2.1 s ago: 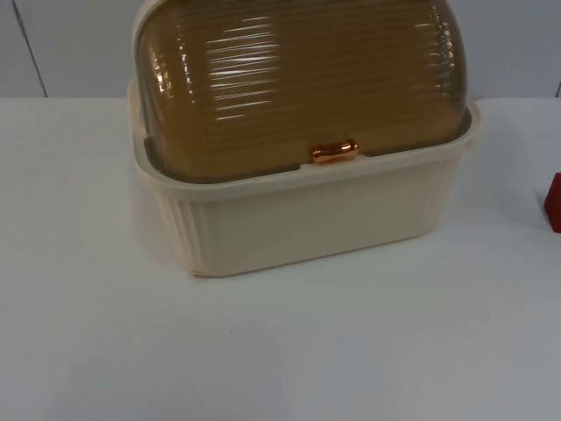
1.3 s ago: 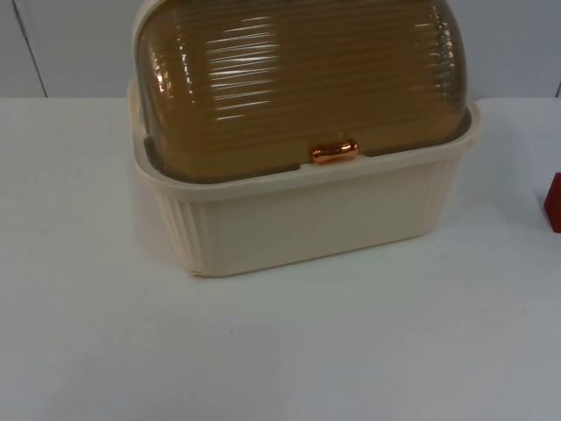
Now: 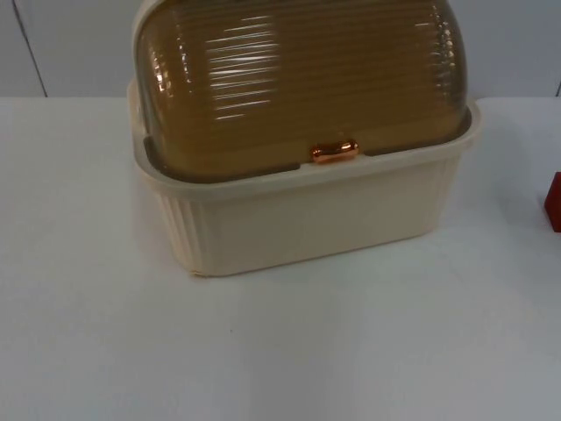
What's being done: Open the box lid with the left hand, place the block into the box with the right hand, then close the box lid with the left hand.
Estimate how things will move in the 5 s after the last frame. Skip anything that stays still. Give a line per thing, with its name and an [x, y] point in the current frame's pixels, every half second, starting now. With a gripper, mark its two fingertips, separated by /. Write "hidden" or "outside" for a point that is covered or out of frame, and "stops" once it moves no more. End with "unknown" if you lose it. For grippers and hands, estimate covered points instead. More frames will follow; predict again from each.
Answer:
amber translucent box lid: [302, 81] [302, 81] [302, 81] [302, 81] [302, 81] [302, 81] [302, 81] [302, 79] [302, 77] [301, 58] [295, 23]
robot's left gripper: outside outside [267, 34]/[294, 145] [343, 45]/[359, 159] [352, 148]/[357, 175] [336, 178]/[336, 178] [345, 170]/[345, 170] [334, 192]/[334, 192] [336, 158]/[336, 158] [329, 146]/[329, 146] [300, 30]/[300, 30]

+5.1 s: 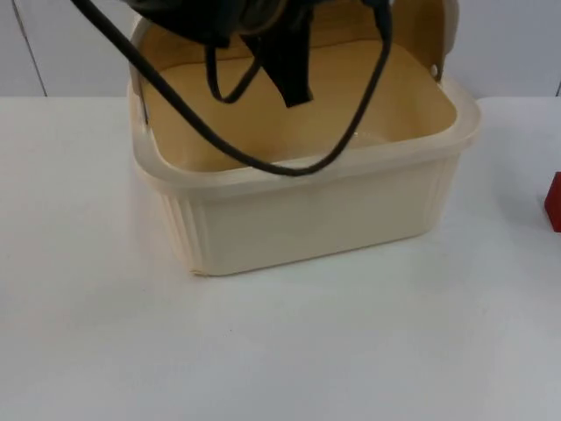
robot's left gripper: [288, 12]/[288, 12] [350, 10]/[350, 10] outside outside outside outside outside outside outside outside outside

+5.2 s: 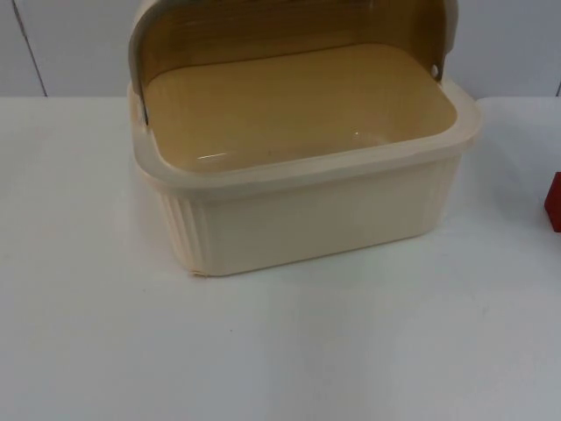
robot's right gripper: outside outside outside [556, 179]/outside [549, 181]/outside [549, 195]/outside outside outside outside outside outside

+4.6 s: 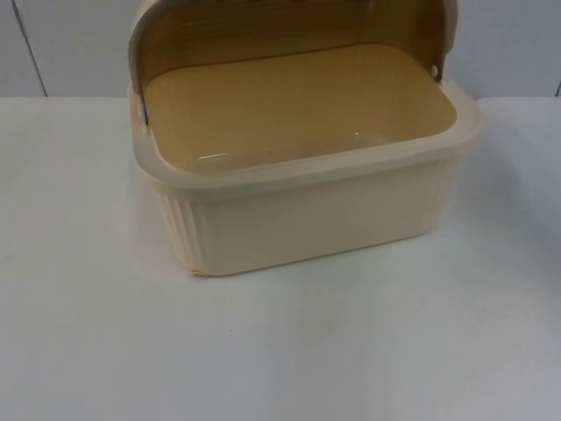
red block: hidden hidden hidden [344, 74] [346, 112] [348, 150] [351, 159] stops
robot's right gripper: outside outside [343, 43]/[381, 26] [328, 84]/[364, 68] [324, 92]/[387, 64] [347, 65]/[417, 36] outside outside outside outside outside

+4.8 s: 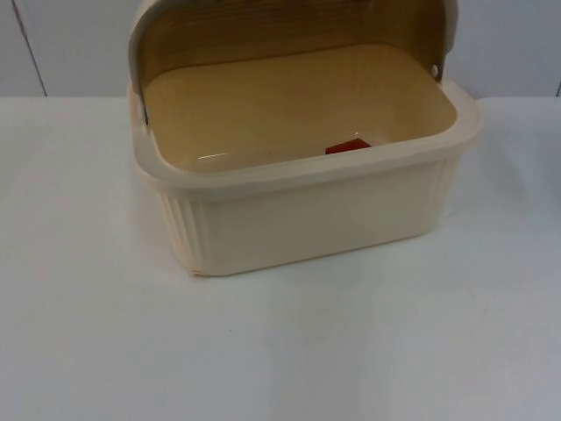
amber translucent box lid: [294, 19] [294, 19] [294, 19] [294, 19] [294, 19] [294, 19] [294, 18] [294, 15] [297, 22] [300, 54] [302, 81]
robot's left gripper: outside outside outside outside outside outside outside outside [312, 7]/[312, 7] [333, 157]/[333, 158] [346, 19]/[346, 19]

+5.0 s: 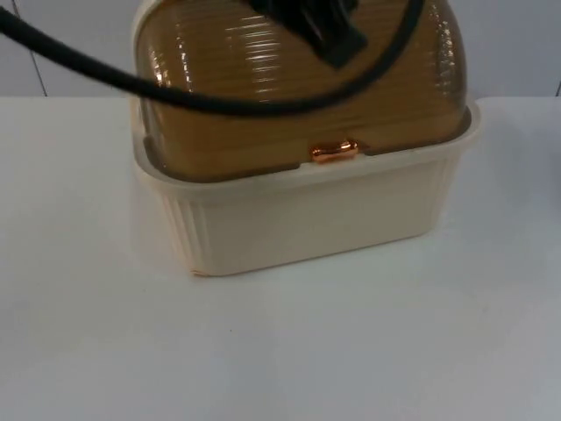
robot's left gripper: [346, 19]/[346, 19] outside outside outside outside outside outside outside outside stops

